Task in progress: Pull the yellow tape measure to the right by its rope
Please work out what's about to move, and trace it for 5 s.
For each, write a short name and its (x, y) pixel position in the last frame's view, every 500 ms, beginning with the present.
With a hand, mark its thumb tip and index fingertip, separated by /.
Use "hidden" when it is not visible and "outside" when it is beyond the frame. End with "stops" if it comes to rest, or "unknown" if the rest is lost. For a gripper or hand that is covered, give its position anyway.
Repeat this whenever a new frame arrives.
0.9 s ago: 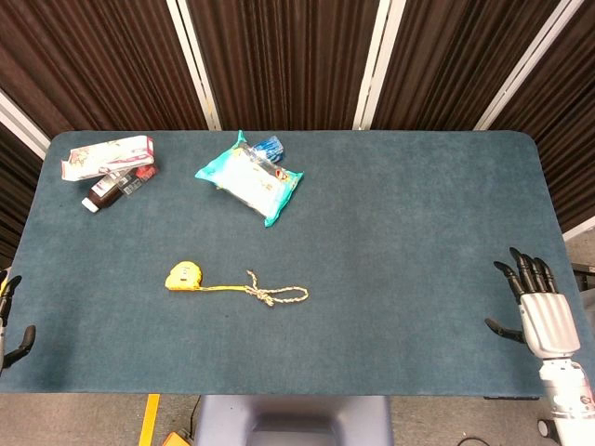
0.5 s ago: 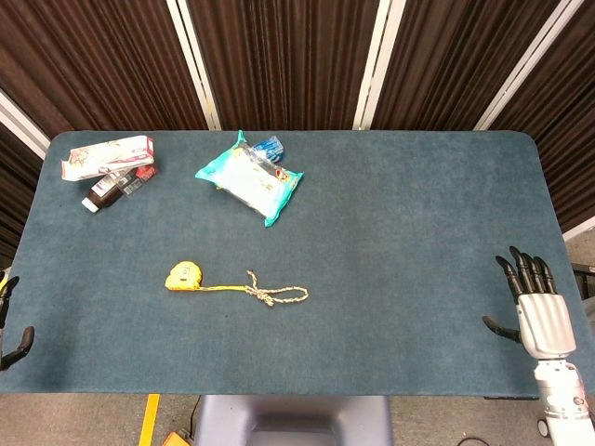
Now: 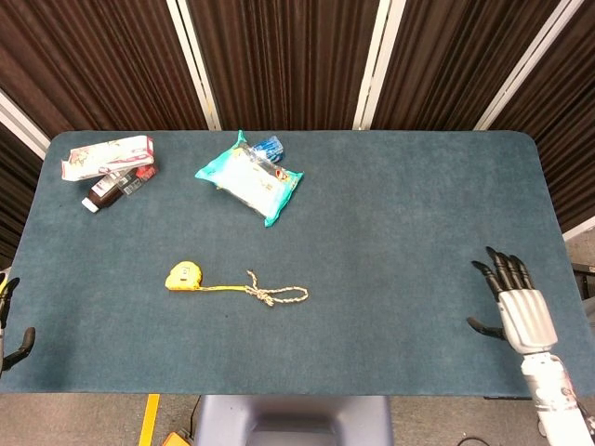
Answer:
left robot hand: (31, 329)/(18, 279) (28, 330)/(14, 280) (22, 330)/(5, 281) (18, 330)/(0, 282) (16, 330)/(0, 282) stops
right robot hand: (468, 320)/(472, 262) (384, 300)/(370, 256) (334, 301)/(321, 271) (304, 306)/(293, 285) (300, 313)/(291, 293) (297, 310)/(292, 297) (296, 307)/(294, 299) (298, 308)/(288, 289) (295, 310)/(290, 297) (294, 304)/(293, 297) (294, 304)/(292, 298)

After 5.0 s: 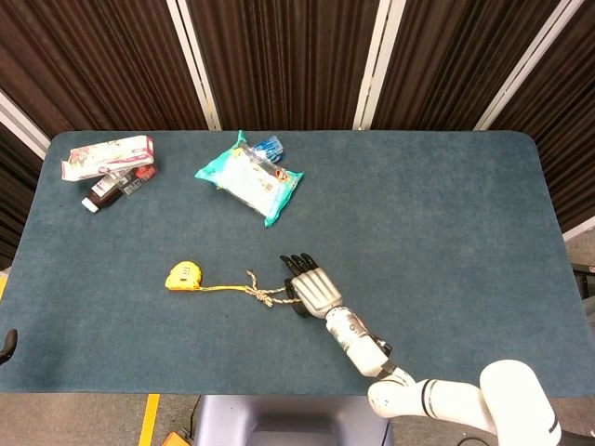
yellow tape measure with rope: (184, 277) (184, 277) (195, 280) (244, 279) (315, 270) (350, 267) (361, 267) stops
right robot hand: (294, 304)/(292, 298) (297, 300)/(295, 293) (325, 278)/(324, 270) (374, 251)/(373, 243) (445, 244)/(446, 236) (485, 247)/(487, 239) (490, 249)/(493, 234) (457, 258)/(461, 211) (440, 266)/(445, 200) (481, 284)/(499, 216) (522, 315)/(551, 252)

